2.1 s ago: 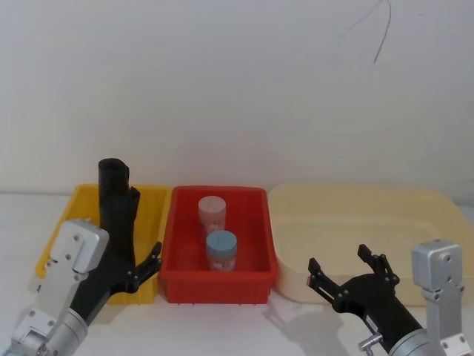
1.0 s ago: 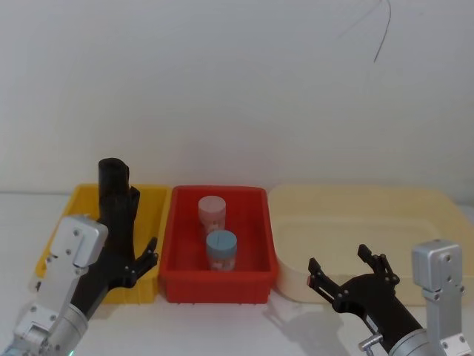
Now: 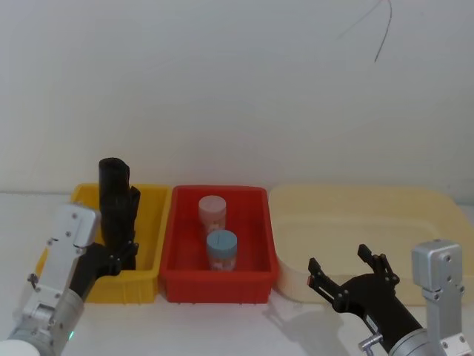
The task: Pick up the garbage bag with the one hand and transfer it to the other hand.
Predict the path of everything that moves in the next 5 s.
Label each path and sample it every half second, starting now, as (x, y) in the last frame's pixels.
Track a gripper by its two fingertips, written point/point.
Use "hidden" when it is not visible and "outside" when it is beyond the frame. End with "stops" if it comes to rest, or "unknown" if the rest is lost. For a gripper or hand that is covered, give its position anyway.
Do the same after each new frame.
black garbage bag roll: (119, 232) (119, 232) (123, 231) (152, 217) (180, 202) (209, 187) (265, 191) (283, 191) stops
robot's left gripper: (85, 219)/(134, 236) (95, 216)/(142, 231) (113, 213)/(143, 222) (124, 197)/(148, 204) (159, 172)/(182, 183) (210, 161)/(232, 175) (267, 164)/(287, 181) (286, 165)/(305, 181) stops
robot's right gripper: (311, 262)/(358, 247) (311, 262)/(358, 247) (311, 262)/(358, 247) (311, 262)/(358, 247) (311, 262)/(358, 247) (311, 262)/(358, 247) (311, 262)/(358, 247) (311, 262)/(358, 247) (309, 260)/(356, 245) (280, 238)/(326, 220) (262, 226)/(308, 207)

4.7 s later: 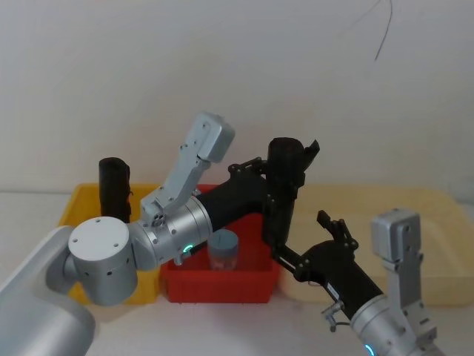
black garbage bag roll: (283, 190) (283, 190) (283, 190) (283, 190) (283, 190) (297, 187) (319, 183) (369, 177) (417, 199) (415, 233) (412, 235)
robot's left gripper: (285, 163)/(305, 179) (285, 163)/(304, 178) (285, 163)/(304, 178) (285, 163)/(304, 178) (285, 163)/(304, 178) (281, 159)/(310, 182) (276, 156)/(313, 186) (276, 156)/(313, 186) (276, 156)/(313, 186) (259, 153)/(297, 181) (206, 148)/(248, 172)
robot's right gripper: (270, 232)/(317, 213) (257, 223)/(302, 204) (248, 214)/(292, 195) (245, 213)/(288, 196) (250, 213)/(277, 203) (259, 210)/(280, 202) (292, 203)/(313, 197) (349, 195)/(370, 188) (403, 200)/(427, 190) (427, 223)/(470, 202) (409, 217)/(451, 194)

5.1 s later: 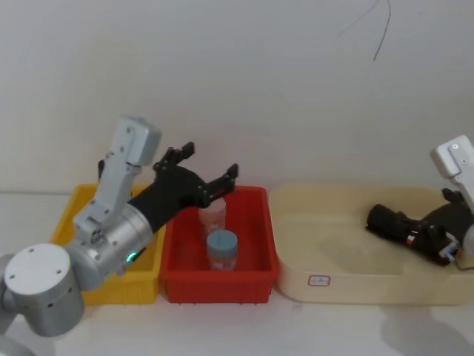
robot's left gripper: (197, 147)/(239, 170) (133, 152)/(180, 169) (85, 162)/(134, 174) (70, 166)/(121, 176) (65, 167)/(116, 177) stops
robot's right gripper: (399, 215)/(440, 191) (332, 208)/(372, 182) (271, 218)/(309, 190) (231, 227)/(268, 199) (203, 238)/(239, 211) (199, 243)/(235, 218) (200, 244)/(235, 221) (201, 248)/(237, 225) (203, 247)/(238, 225) (200, 251)/(235, 229) (205, 250)/(233, 233)

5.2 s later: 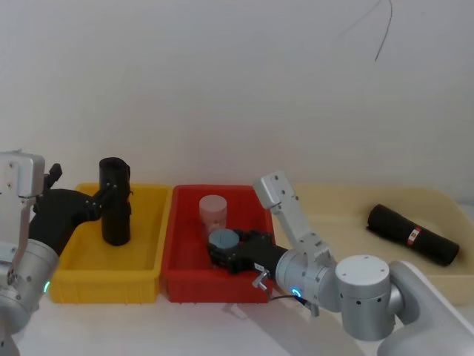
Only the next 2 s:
jar with blue lid: (224, 249) (234, 221) (277, 180) (320, 205) (357, 240)
robot's right gripper: (209, 247)/(232, 233) (220, 214)/(244, 199) (264, 172)/(291, 158) (306, 196)/(333, 182) (325, 222)/(362, 205)

